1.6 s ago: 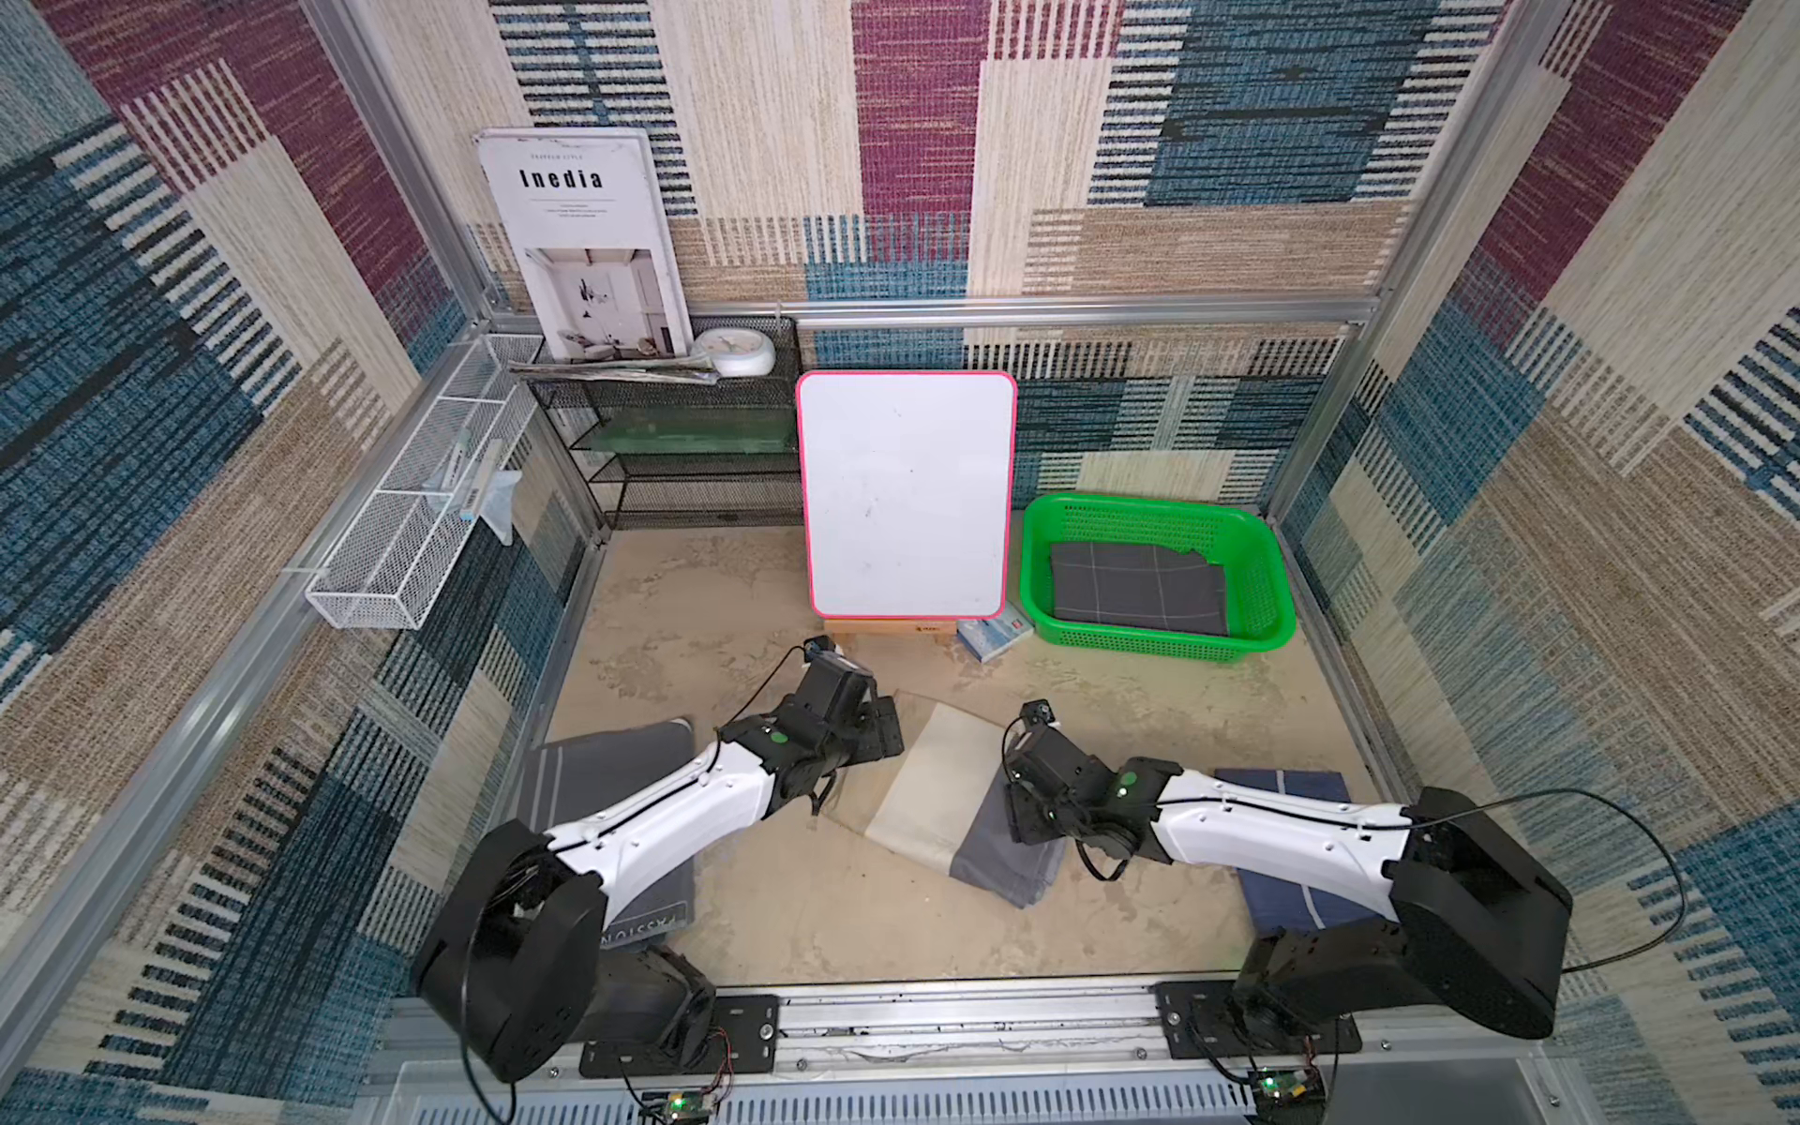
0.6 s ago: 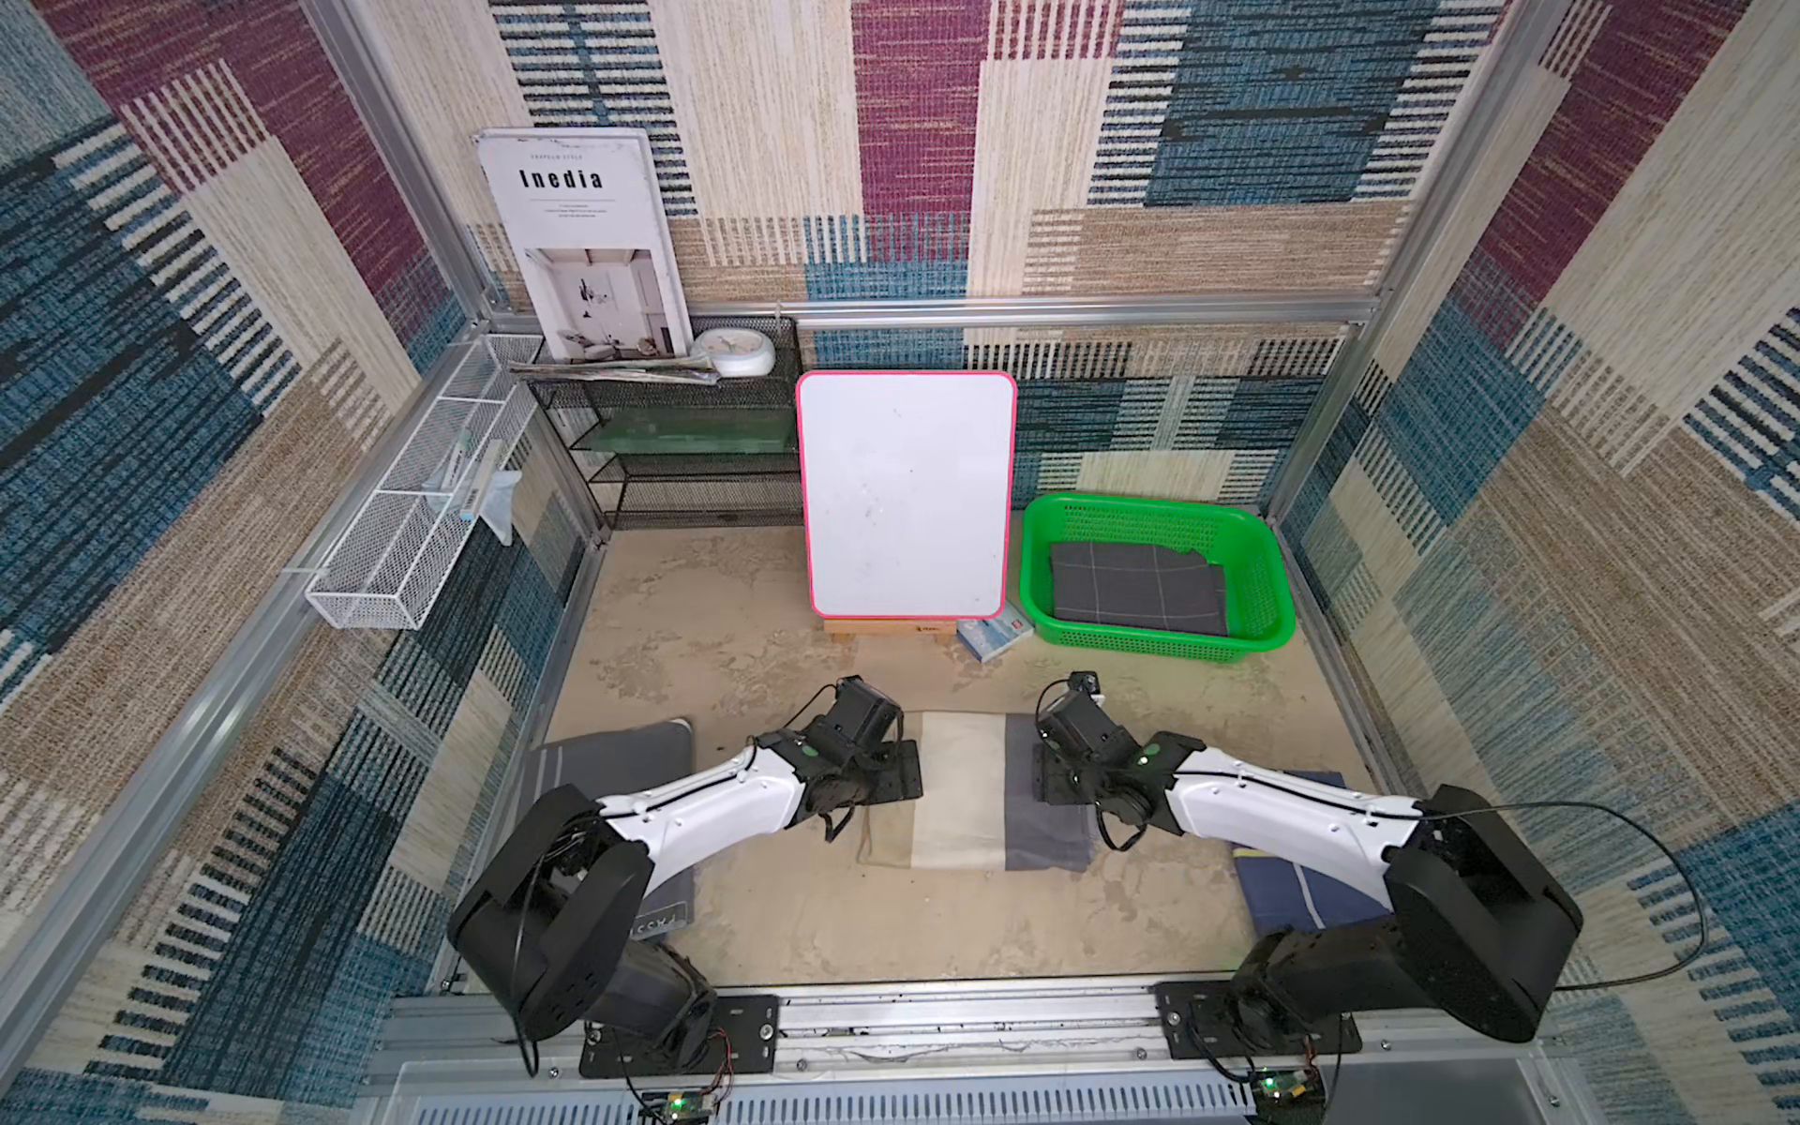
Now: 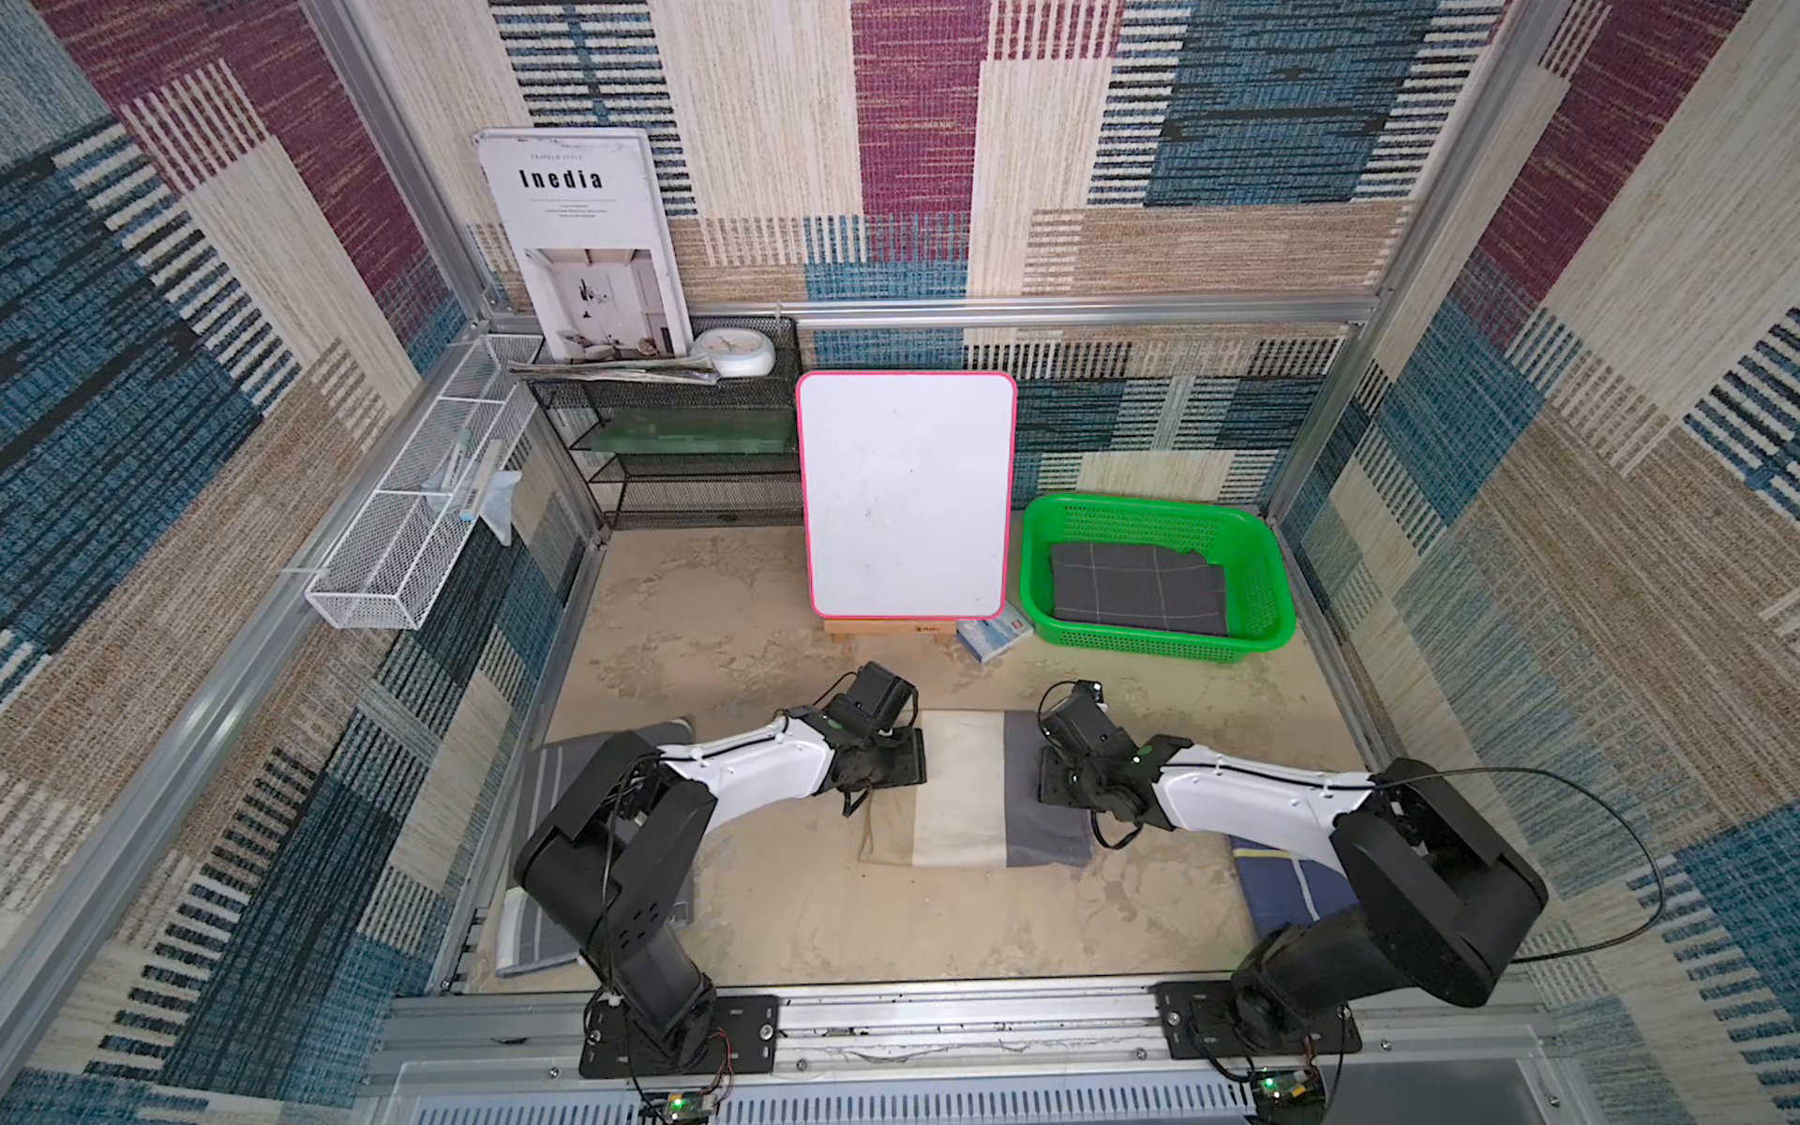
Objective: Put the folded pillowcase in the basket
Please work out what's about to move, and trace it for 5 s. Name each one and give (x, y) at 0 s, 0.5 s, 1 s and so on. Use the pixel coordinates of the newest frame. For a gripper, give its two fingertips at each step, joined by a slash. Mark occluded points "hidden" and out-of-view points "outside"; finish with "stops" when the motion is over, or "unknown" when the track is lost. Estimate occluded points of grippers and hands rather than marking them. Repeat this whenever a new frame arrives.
beige and grey folded pillowcase: (976, 787) (1022, 736) (1069, 684) (1117, 620) (1147, 566) (1147, 554) (1141, 562) (1139, 571) stops
robot's left gripper: (881, 773)/(925, 767) (931, 761)/(933, 761) (989, 700)/(994, 699) (1056, 600)/(1061, 600) (1108, 543)/(1113, 543) (1093, 543)/(1098, 543) (1093, 551)/(1098, 551) (1090, 563)/(1094, 563) (1078, 557)/(1107, 560) (1093, 516)/(1141, 523) (991, 604)/(1054, 616)
robot's right gripper: (1039, 777)/(1080, 781) (1060, 772)/(1064, 772) (1115, 711)/(1123, 712) (1201, 606)/(1209, 608) (1217, 551)/(1224, 554) (1217, 543)/(1224, 545) (1209, 561)/(1216, 562) (1203, 565)/(1209, 567) (1189, 565)/(1223, 575) (1189, 540)/(1235, 554) (1141, 573)/(1187, 588)

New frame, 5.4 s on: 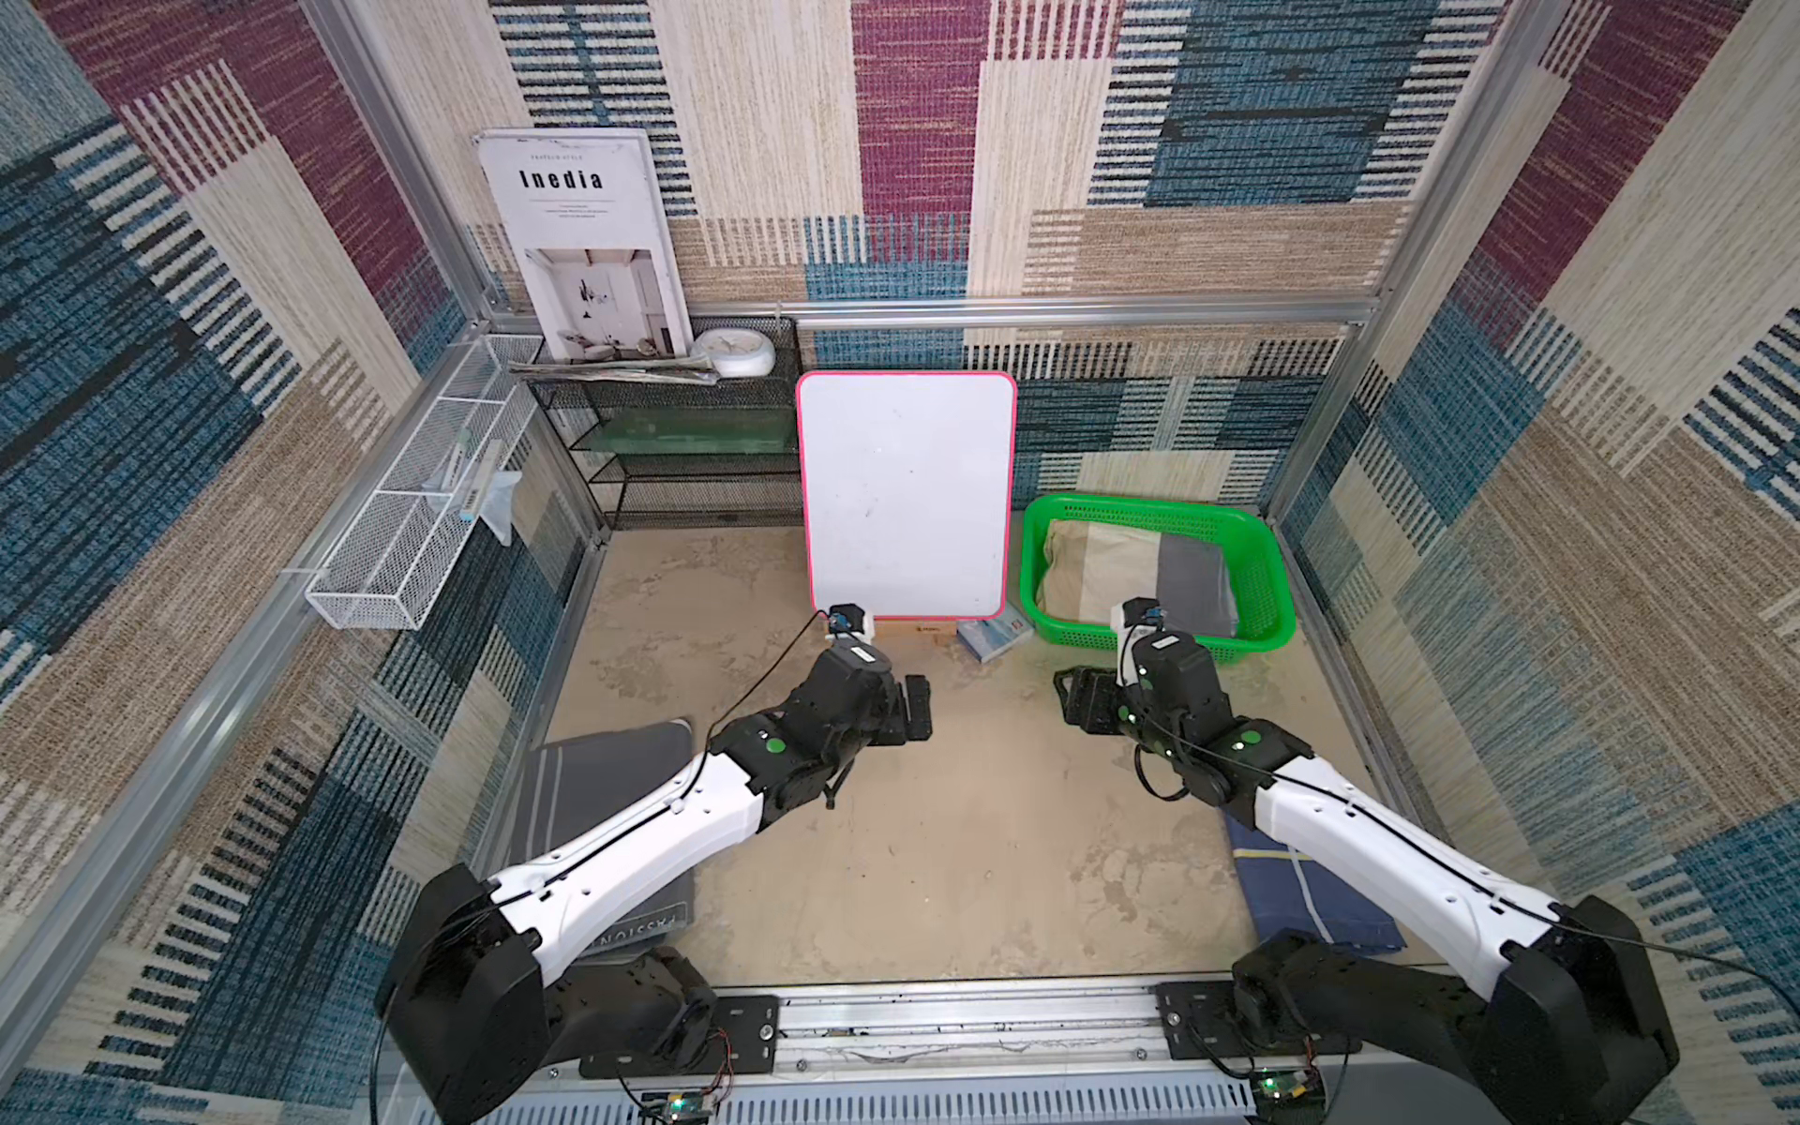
grey folded pillowcase with white stripes: (602, 841) (602, 841) (602, 841) (627, 818) (771, 782) (802, 787) (802, 787) (818, 789) (848, 790) stops
robot's left gripper: (854, 692)/(928, 689) (667, 763)/(729, 714) (633, 832)/(681, 767) (668, 801)/(716, 746) (806, 780)/(864, 744) (745, 740)/(806, 698) (662, 783)/(728, 736) (647, 796)/(712, 744) (703, 777)/(762, 729) stops
robot's right gripper: (1056, 676)/(1104, 679) (988, 687)/(1037, 685) (965, 696)/(1015, 692) (980, 692)/(1032, 687) (985, 690)/(1037, 684) (921, 742)/(966, 723) (827, 814)/(865, 770) (834, 840)/(865, 792) (953, 781)/(998, 743) (885, 812)/(929, 767) (901, 841)/(940, 789)

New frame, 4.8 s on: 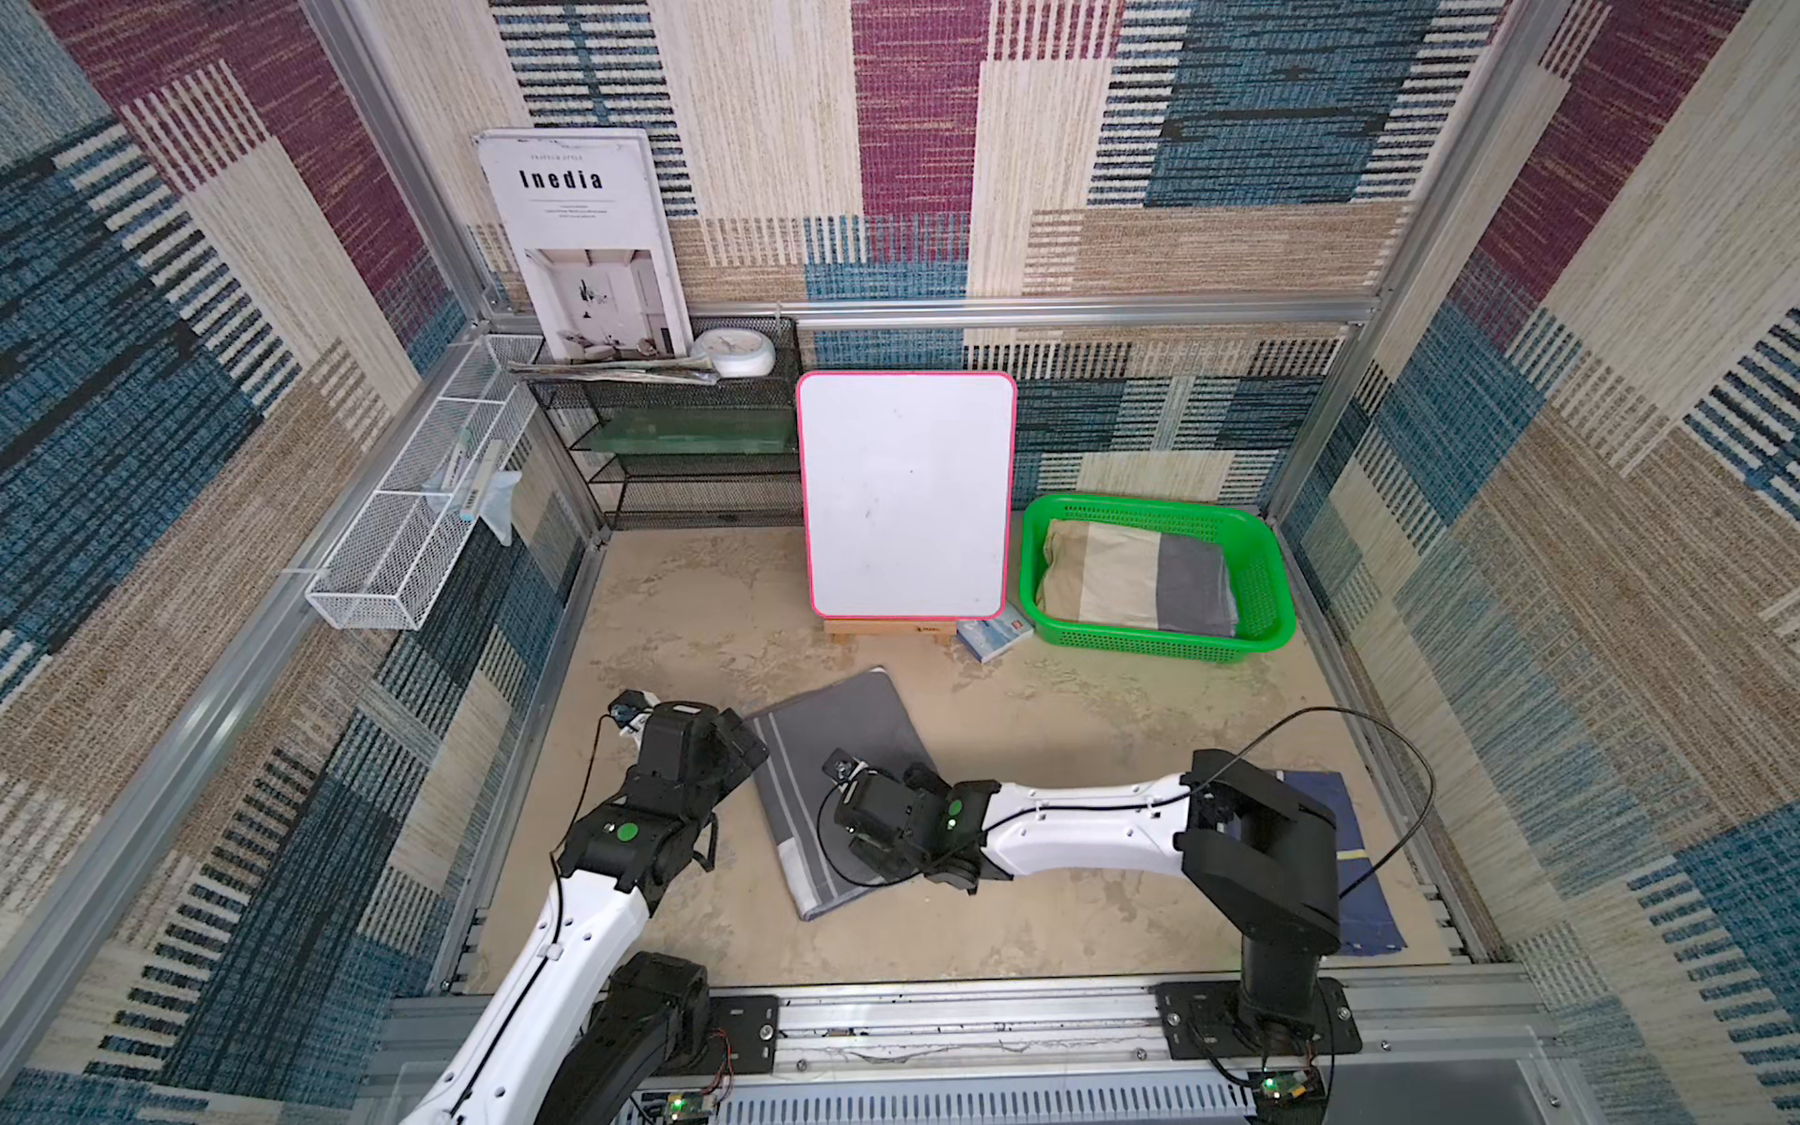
grey folded pillowcase with white stripes: (855, 790) (855, 790) (855, 790) (891, 780) (917, 775) (929, 775) (938, 776) (951, 776) (971, 768) (1007, 748) (1091, 619)
robot's left gripper: (684, 779)/(744, 726) (755, 743)/(816, 704) (760, 718)/(826, 683) (716, 740)/(786, 704) (781, 735)/(846, 710) (813, 765)/(868, 750) (846, 798)/(889, 789) (831, 782)/(866, 770) (885, 782)/(890, 781) (934, 741)/(939, 741) (1020, 627)/(1025, 628)
robot's right gripper: (869, 836)/(907, 785) (969, 804)/(1025, 761) (908, 806)/(963, 757) (918, 833)/(971, 781) (986, 769)/(1054, 745) (975, 790)/(1043, 770) (1007, 744)/(1074, 743) (1015, 774)/(1070, 778) (1023, 769)/(1040, 770) (1062, 732)/(1066, 732) (1156, 605)/(1162, 606)

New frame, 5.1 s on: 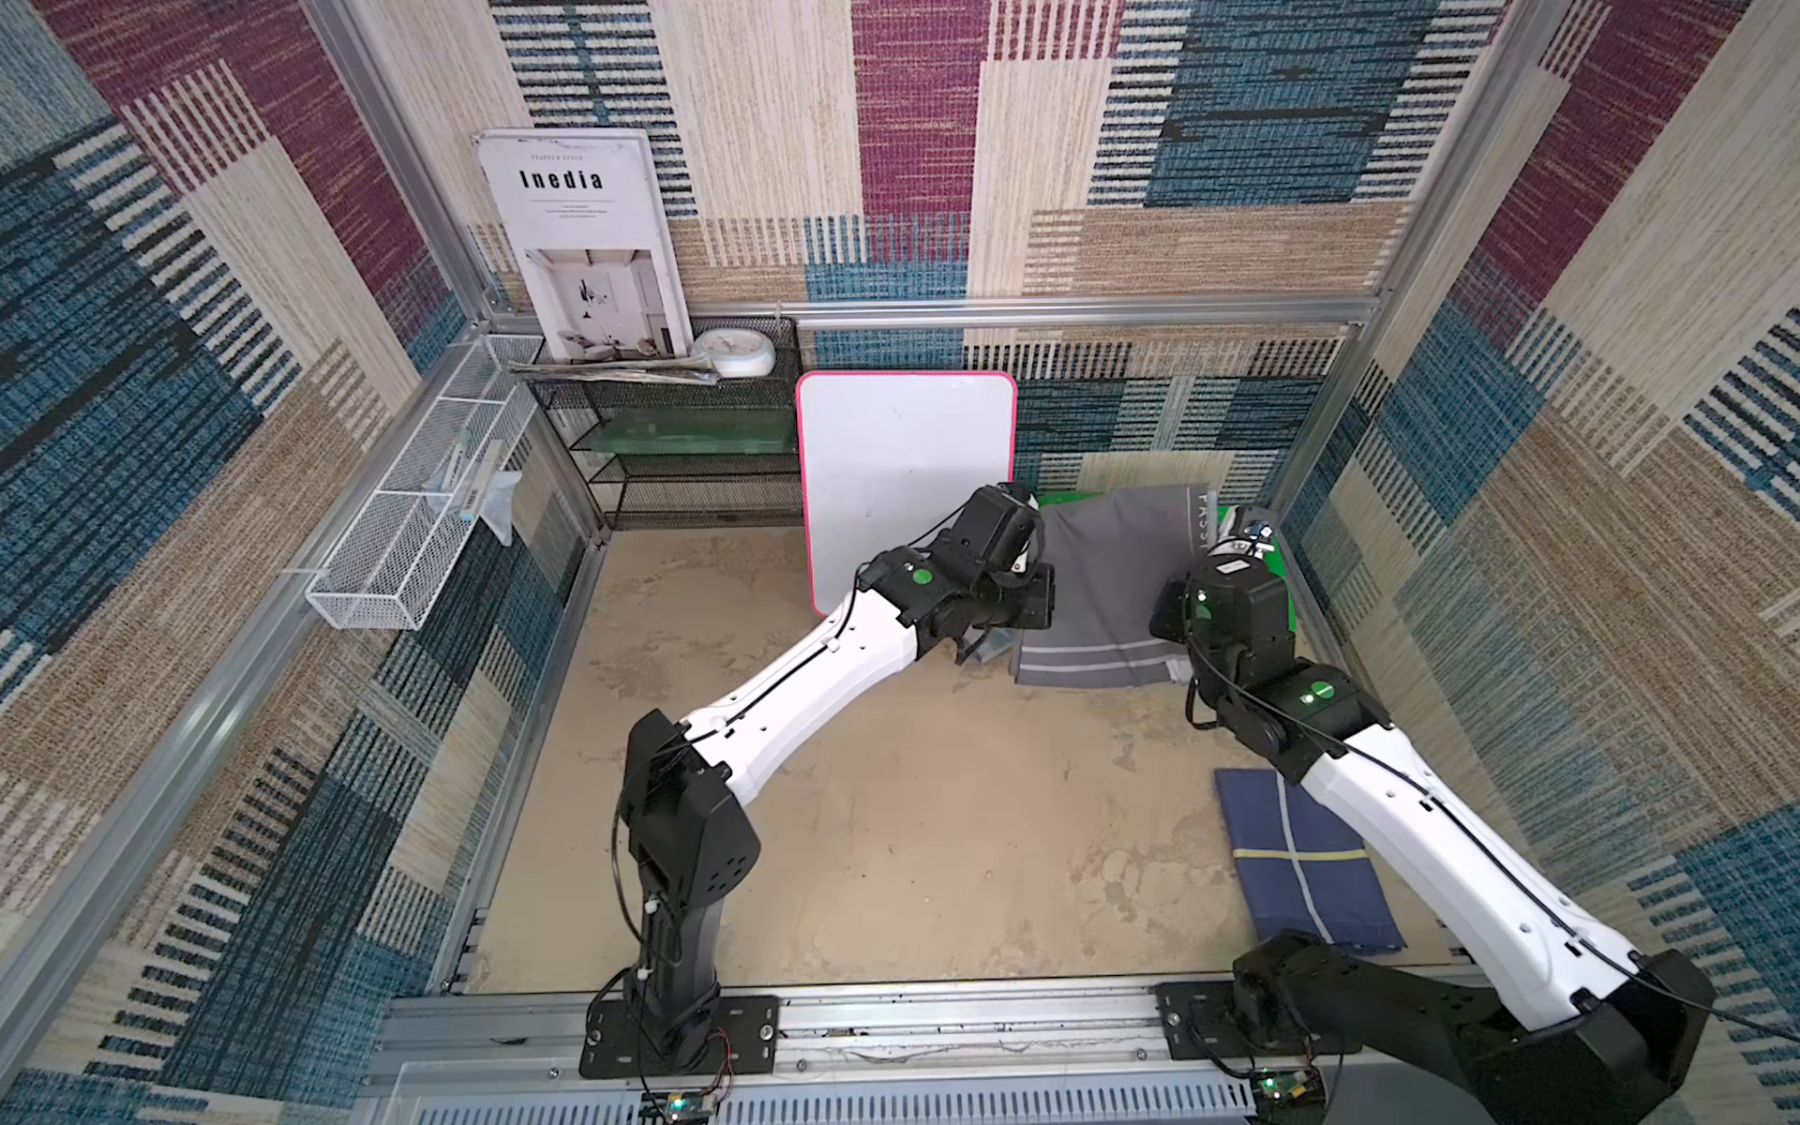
grey folded pillowcase with white stripes: (1114, 585) (1159, 546) (1153, 554) (1155, 554) (1156, 556) (1156, 566) stops
navy folded pillowcase with yellow stripe: (1305, 858) (1305, 858) (1305, 858) (1305, 858) (1305, 858) (1305, 858) (1305, 858) (1305, 858) (1305, 858) (1297, 851) (1163, 796)
robot's left gripper: (1040, 596)/(1045, 597) (1086, 547)/(1091, 547) (1098, 551)/(1103, 552) (1091, 547)/(1095, 548) (1087, 546)/(1091, 548) (1074, 539)/(1107, 552) (1072, 516)/(1125, 534) (982, 626)/(1051, 650) (893, 731)/(963, 751) (849, 715)/(925, 733) (827, 716)/(904, 729)
robot's right gripper: (1191, 573)/(1197, 574) (1231, 533)/(1236, 535) (1211, 542)/(1216, 543) (1224, 552)/(1228, 554) (1215, 560)/(1219, 561) (1201, 551)/(1236, 567) (1205, 529)/(1245, 549) (1162, 645)/(1209, 669) (1170, 740)/(1233, 781) (1164, 768)/(1226, 806) (1042, 749)/(1102, 763)

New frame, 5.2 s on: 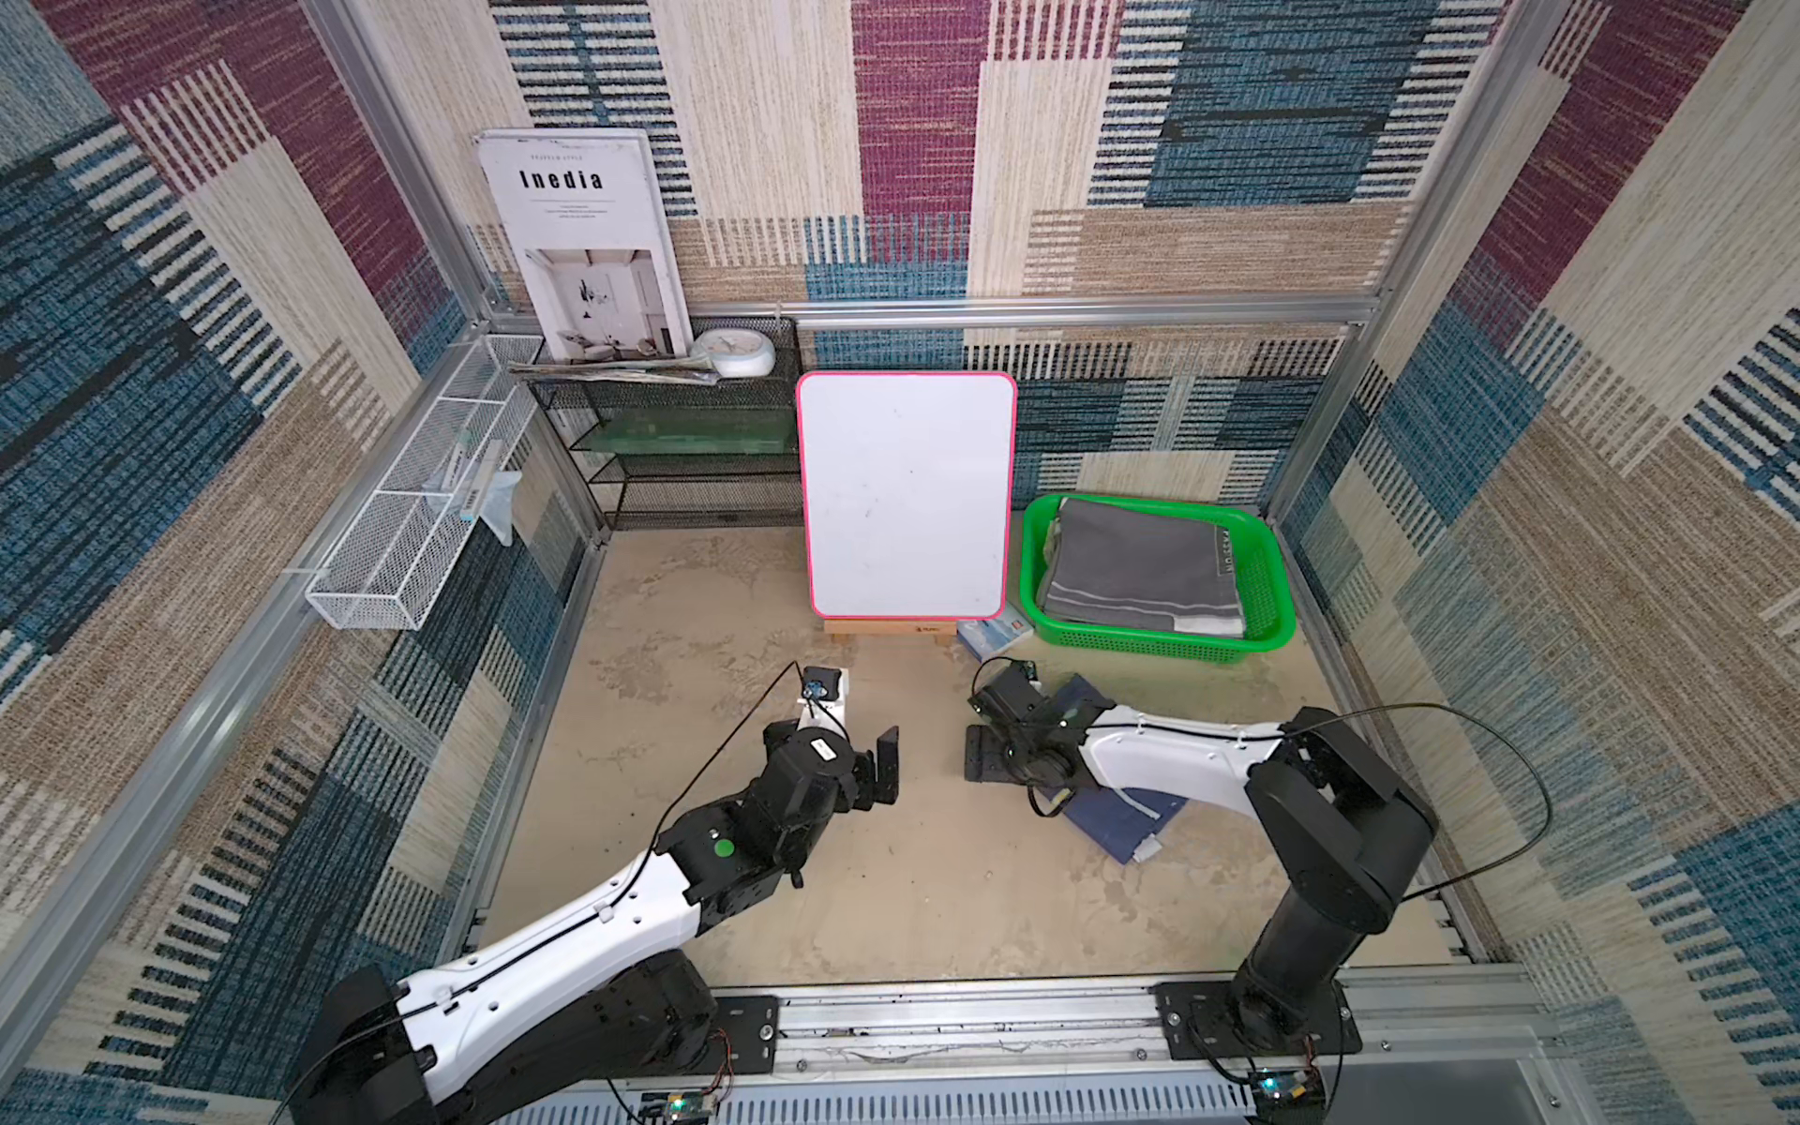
navy folded pillowcase with yellow stripe: (1100, 771) (1094, 773) (993, 771) (976, 776) (976, 776) (976, 776) (976, 774) (1027, 714) (1107, 628) (1158, 563) (1156, 554)
robot's left gripper: (817, 720)/(894, 731) (811, 717)/(890, 726) (808, 717)/(887, 725) (817, 714)/(895, 722) (861, 739)/(918, 747) (882, 764)/(920, 768) (906, 767)/(908, 767) (935, 727)/(938, 727) (1039, 617)/(1043, 618) (1112, 554)/(1116, 555) (1111, 558)/(1114, 558)
robot's right gripper: (973, 758)/(1032, 762) (1031, 737)/(1093, 745) (933, 757)/(982, 748) (972, 755)/(1026, 741) (1031, 772)/(1085, 775) (1029, 790)/(1063, 793) (1035, 785)/(1037, 786) (1064, 745)/(1067, 745) (1185, 622)/(1188, 624) (1228, 564)/(1231, 565) (1215, 554)/(1219, 555)

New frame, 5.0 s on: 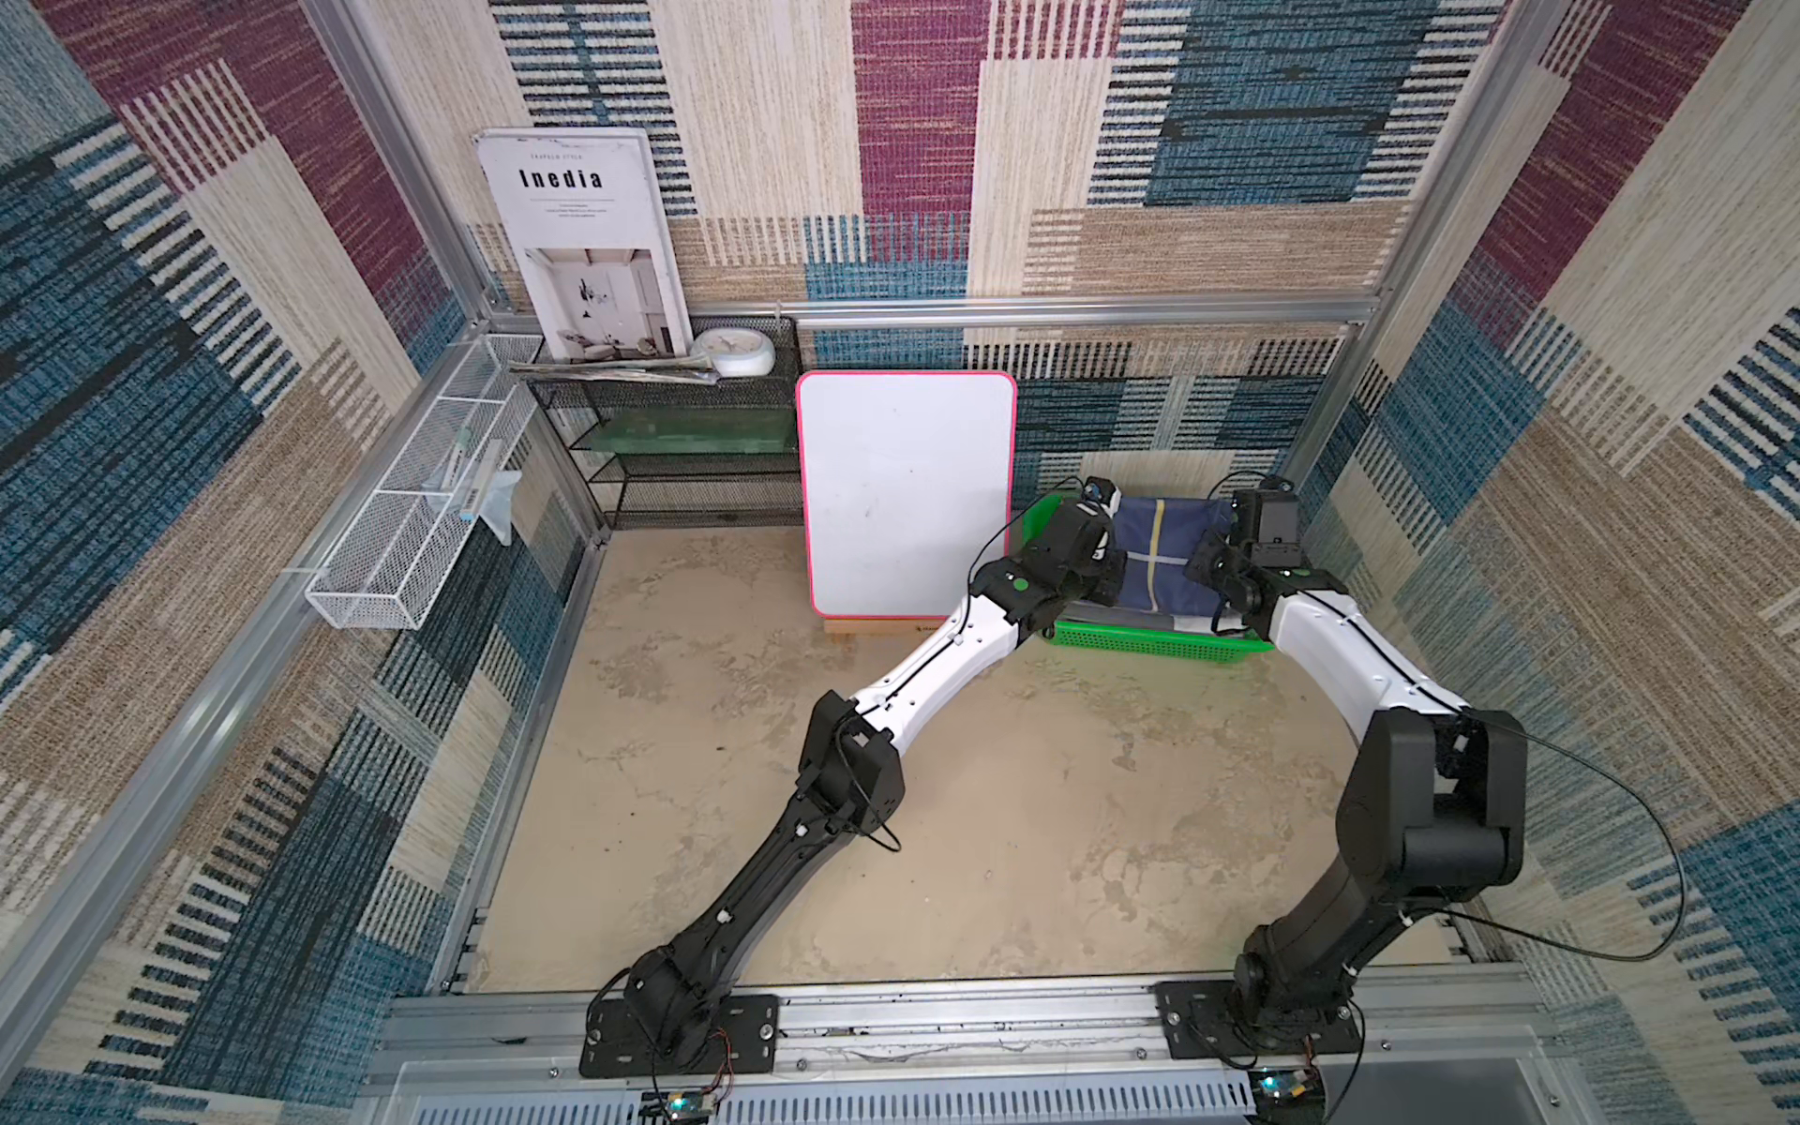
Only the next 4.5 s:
robot's left gripper: (1111, 558)/(1114, 558) (1099, 547)/(1102, 548) (1078, 533)/(1117, 542) (1078, 521)/(1135, 540) (942, 564)/(1021, 592) (700, 657)/(780, 646) (642, 703)/(717, 686) (674, 691)/(745, 684) stops
robot's right gripper: (1215, 554)/(1219, 555) (1214, 556)/(1217, 557) (1201, 538)/(1233, 552) (1219, 525)/(1263, 547) (1225, 553)/(1282, 575) (1190, 610)/(1252, 624) (1197, 663)/(1267, 678) (1178, 667)/(1252, 673) (1165, 660)/(1236, 659) (1164, 660)/(1236, 658)

